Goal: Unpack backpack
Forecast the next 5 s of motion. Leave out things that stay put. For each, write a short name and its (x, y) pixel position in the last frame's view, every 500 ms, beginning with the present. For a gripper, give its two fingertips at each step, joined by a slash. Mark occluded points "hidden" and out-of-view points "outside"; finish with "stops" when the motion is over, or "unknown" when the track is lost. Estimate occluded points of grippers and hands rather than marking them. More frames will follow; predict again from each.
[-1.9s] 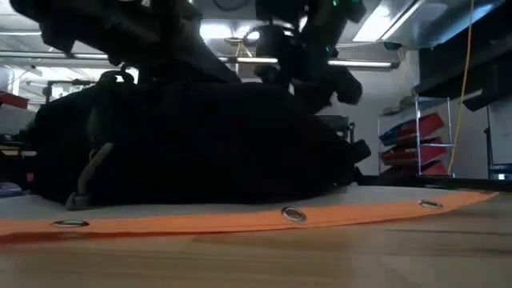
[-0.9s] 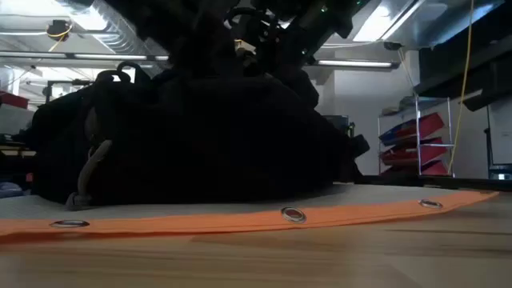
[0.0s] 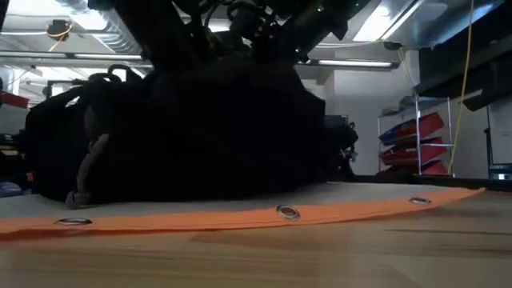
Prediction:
black backpack: (182, 134) (181, 136) (179, 138) (180, 138) (192, 140) (210, 145) (218, 146) stops
left gripper: (206, 102)/(198, 104) (200, 106)/(192, 108) (197, 110)/(189, 112) (197, 110)/(188, 112) (184, 121)/(174, 123) (171, 139)/(161, 140) (161, 150)/(149, 150) (168, 149)/(158, 150) (175, 147)/(168, 148) stops
right gripper: (242, 101)/(248, 104) (257, 100)/(267, 104) (268, 105)/(280, 110) (255, 128)/(268, 133) (250, 135)/(260, 140) (257, 141)/(264, 145) (258, 143)/(265, 146) (252, 139)/(258, 142) (249, 139)/(256, 142) (251, 144)/(258, 147) (251, 144)/(257, 147)

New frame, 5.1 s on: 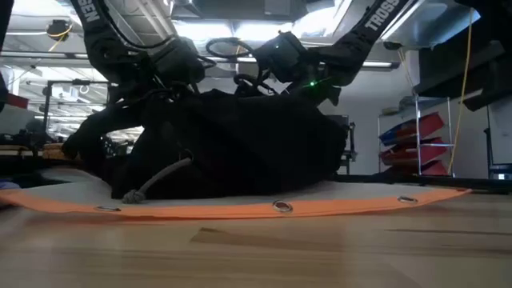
black backpack: (216, 146) (218, 146) (233, 147) (236, 147) (236, 147) (236, 147) (235, 146) (235, 145) (240, 146) (244, 147) (250, 148)
gray mat with orange border: (234, 195) (235, 195) (251, 196) (254, 196) (254, 196) (254, 196) (254, 196) (255, 196) (259, 196) (263, 196) (264, 196)
right gripper: (250, 144)/(257, 147) (253, 145)/(259, 148) (268, 139)/(276, 143) (274, 141)/(285, 144) (276, 148)/(288, 151) (278, 149)/(287, 152) (277, 150)/(284, 153) (276, 151)/(282, 154) (274, 155)/(281, 158) (279, 150)/(286, 153) (285, 140)/(295, 143)

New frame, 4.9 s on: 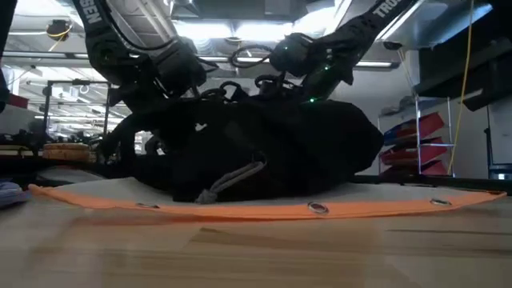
black backpack: (250, 148) (250, 148) (250, 148) (250, 148) (250, 148) (250, 148) (250, 148) (250, 148) (256, 148) (262, 149) (262, 149)
left gripper: (183, 150)/(177, 151) (183, 150)/(177, 151) (183, 150)/(177, 151) (183, 150)/(177, 151) (183, 150)/(177, 151) (183, 150)/(177, 151) (184, 150)/(176, 151) (186, 150)/(173, 152) (178, 99)/(160, 101) (167, 50)/(147, 51) (153, 58)/(136, 59)
right gripper: (282, 142)/(291, 146) (300, 128)/(310, 132) (300, 131)/(309, 134) (295, 137)/(304, 140) (291, 142)/(299, 146) (289, 137)/(296, 140) (290, 126)/(296, 128) (299, 94)/(304, 96) (270, 66)/(278, 71) (235, 51)/(244, 58) (196, 89)/(207, 94)

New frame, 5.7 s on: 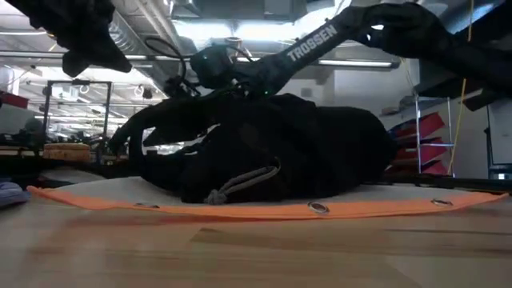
left gripper: (132, 68)/(121, 70) (169, 92)/(148, 95) (194, 119)/(167, 122) (203, 149)/(176, 154) (204, 162)/(188, 166) (203, 162)/(195, 166) (204, 162)/(196, 166) (204, 162)/(197, 166) (203, 162)/(196, 165) (202, 161)/(194, 164) (200, 160)/(193, 162)
right gripper: (142, 143)/(154, 145) (228, 130)/(244, 133) (285, 127)/(303, 130) (298, 137)/(315, 142) (293, 134)/(309, 140) (292, 132)/(306, 138) (302, 137)/(313, 141) (312, 142)/(319, 145) (312, 136)/(320, 139) (314, 142)/(321, 145) (315, 147)/(322, 150)

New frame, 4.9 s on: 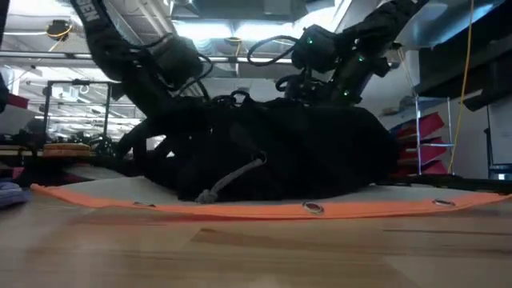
black backpack: (264, 150) (264, 151) (261, 151) (260, 150) (263, 151) (269, 152) (260, 152) (239, 151) (230, 150) stops
left gripper: (200, 160)/(193, 162) (202, 158)/(194, 161) (195, 160)/(188, 162) (197, 161)/(191, 163) (203, 162)/(196, 165) (207, 160)/(201, 162) (216, 139)/(210, 142) (227, 109)/(220, 112) (231, 97)/(225, 100) stops
right gripper: (315, 147)/(322, 150) (315, 147)/(322, 150) (315, 147)/(321, 149) (314, 147)/(321, 149) (315, 147)/(321, 150) (318, 149)/(324, 151) (318, 148)/(327, 151) (316, 145)/(329, 148) (309, 145)/(325, 149) (298, 146)/(316, 151) (285, 145)/(298, 150)

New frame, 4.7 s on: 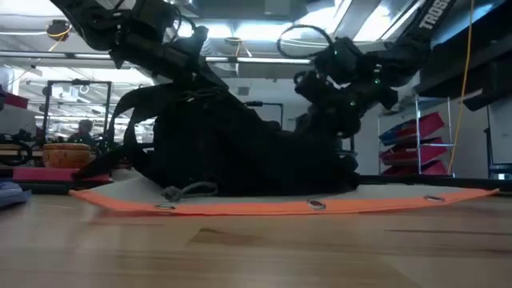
black backpack: (230, 150) (230, 150) (214, 149) (200, 149) (198, 148) (195, 149) (193, 150) (191, 151) (197, 153) stops
gray mat with orange border: (274, 195) (274, 195) (271, 195) (262, 194) stops
left gripper: (231, 97)/(225, 100) (231, 97)/(225, 100) (230, 98)/(224, 101) (228, 98)/(222, 102) (225, 99)/(219, 103) (213, 105)/(206, 108) (200, 110)/(193, 113) (190, 116)/(183, 118) (188, 122)/(181, 124) stops
right gripper: (294, 146)/(312, 152) (279, 144)/(288, 149) (250, 125)/(256, 129) (237, 129)/(243, 133) (240, 125)/(246, 129) (252, 132)/(258, 136) (265, 139)/(271, 143) (273, 144)/(280, 148) (266, 143)/(276, 147) (267, 146)/(286, 152) (270, 150)/(291, 154)

